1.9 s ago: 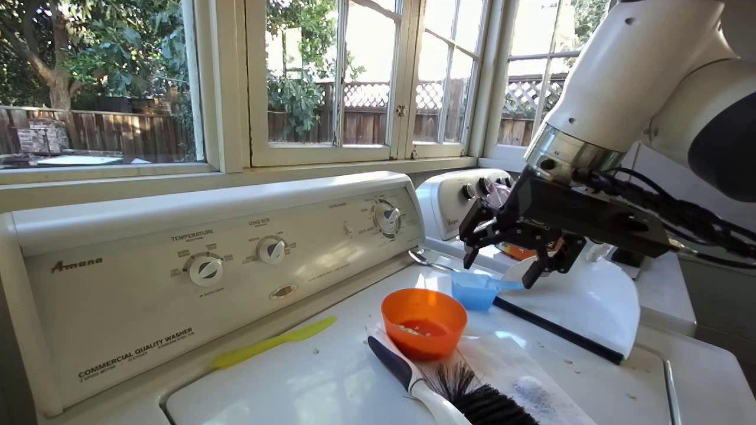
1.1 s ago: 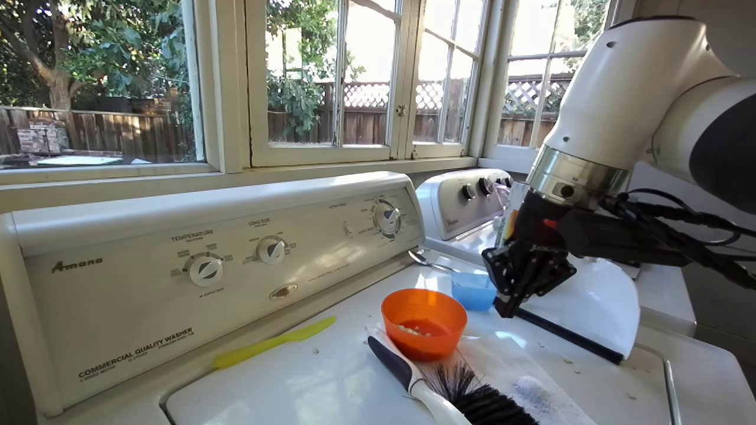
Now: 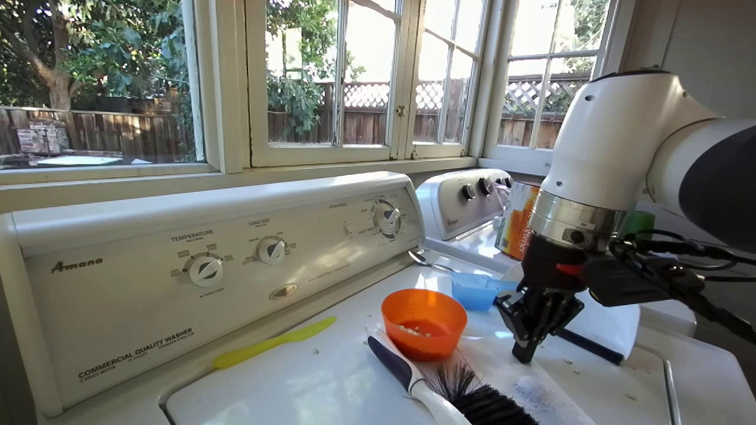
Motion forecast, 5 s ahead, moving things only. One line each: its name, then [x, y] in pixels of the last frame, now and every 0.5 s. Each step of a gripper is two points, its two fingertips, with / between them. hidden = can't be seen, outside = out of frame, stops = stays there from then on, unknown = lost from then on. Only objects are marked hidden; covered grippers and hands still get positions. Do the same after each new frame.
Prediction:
white dryer sheet: [524, 385] [534, 383] [548, 381] stops
gripper: [520, 357]/[520, 357] [529, 356]/[528, 356] [545, 354]/[544, 354] [556, 335]/[528, 341] [565, 324]/[515, 330] [569, 326]/[513, 325] [566, 337]/[511, 330] [560, 332]/[500, 318] [545, 336]/[486, 317] [537, 342]/[477, 320] [538, 348]/[477, 331]

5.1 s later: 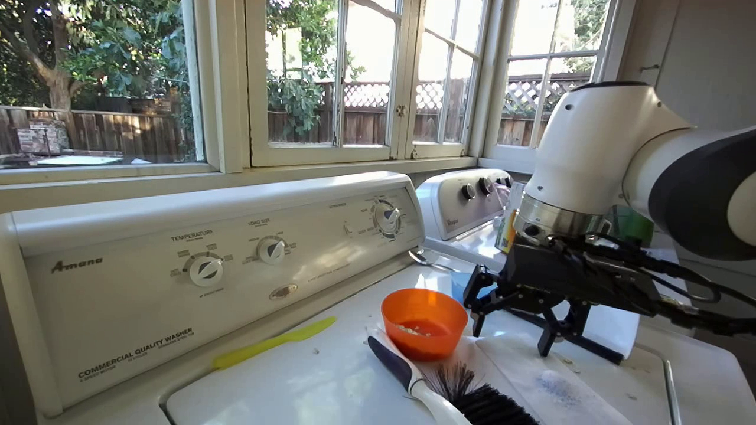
white dryer sheet: [548, 379] [546, 379] [539, 376] [534, 374] [533, 371] stops
gripper: [538, 350]/[478, 334] [533, 350]/[475, 336] [519, 349]/[479, 340] [519, 347]/[479, 339] [513, 340]/[487, 334] [511, 336]/[499, 334] [510, 330]/[509, 329] [524, 324]/[496, 319] [551, 336]/[489, 327] [573, 357]/[504, 345] [590, 367]/[518, 351]

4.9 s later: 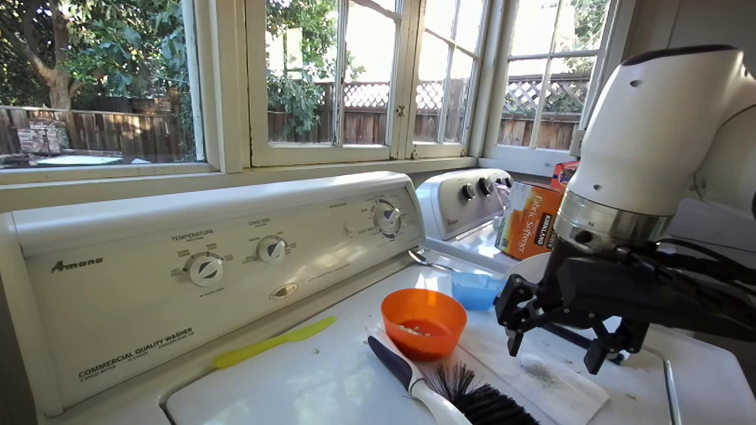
white dryer sheet: [530, 368] [530, 368] [530, 368] [530, 368] [530, 368] [530, 368] [529, 368] [528, 367] [526, 368] [542, 374] [564, 367]
gripper: [585, 366]/[513, 351] [618, 364]/[544, 348] [650, 382]/[580, 373] [645, 374]/[586, 376] [627, 376]/[580, 387] [619, 382]/[581, 403] [604, 379]/[573, 398] [585, 383]/[573, 390] [578, 384]/[576, 385] [592, 394]/[592, 395] [626, 367]/[625, 368]

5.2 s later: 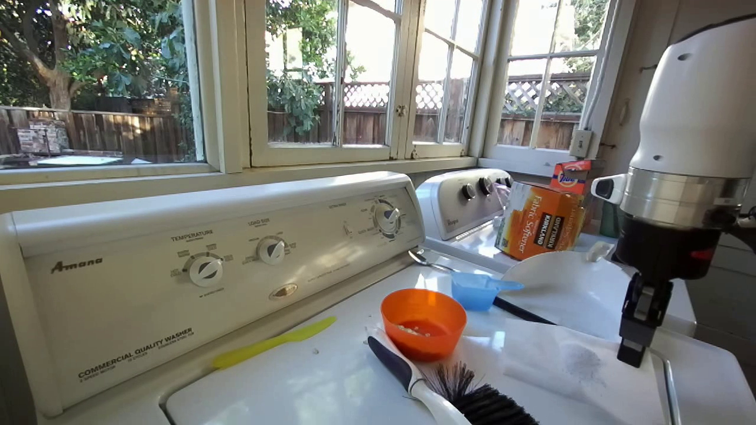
white dryer sheet: [572, 361] [561, 361] [550, 359] [540, 350] [530, 343] [522, 338] [514, 333] [507, 330] [497, 331] [490, 330] [485, 328]
gripper: [628, 360]/[628, 361] [622, 365]/[622, 366] [594, 356]/[594, 356] [590, 344]/[590, 345] [572, 339]/[571, 339] [549, 336]/[548, 336] [531, 323]/[530, 324] [522, 319]/[521, 319] [514, 327]/[514, 327] [496, 324]/[496, 324] [484, 312]/[483, 312]

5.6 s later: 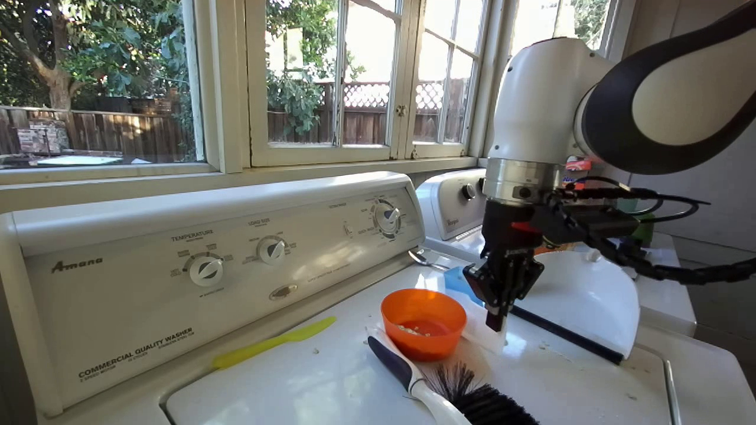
white dryer sheet: [480, 326] [509, 362] [541, 387] [540, 382] [529, 369] [519, 361] [513, 359] [503, 362] [499, 364] [499, 362] [502, 356]
gripper: [495, 327]/[494, 327] [537, 353]/[536, 353] [584, 369]/[584, 369] [583, 363]/[582, 364] [568, 348]/[567, 348] [551, 338]/[550, 338] [534, 349]/[534, 349] [507, 358]/[506, 358] [497, 362]/[496, 363] [501, 358]/[481, 365] [504, 342]/[459, 354]

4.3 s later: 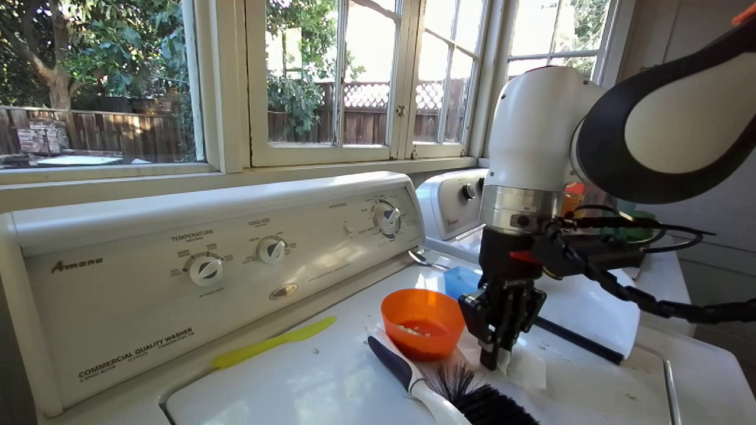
white dryer sheet: [499, 364] [501, 359] [504, 347] [506, 336] [509, 331] [511, 329] [512, 335] [512, 339] [513, 343] stops
gripper: [500, 362]/[490, 365] [503, 349]/[466, 359] [499, 336]/[453, 346] [496, 324]/[448, 330] [497, 294]/[449, 295] [507, 295]/[458, 296] [524, 316]/[474, 320] [532, 333]/[482, 337] [531, 335]/[482, 341] [531, 337]/[483, 344] [532, 341]/[484, 348]

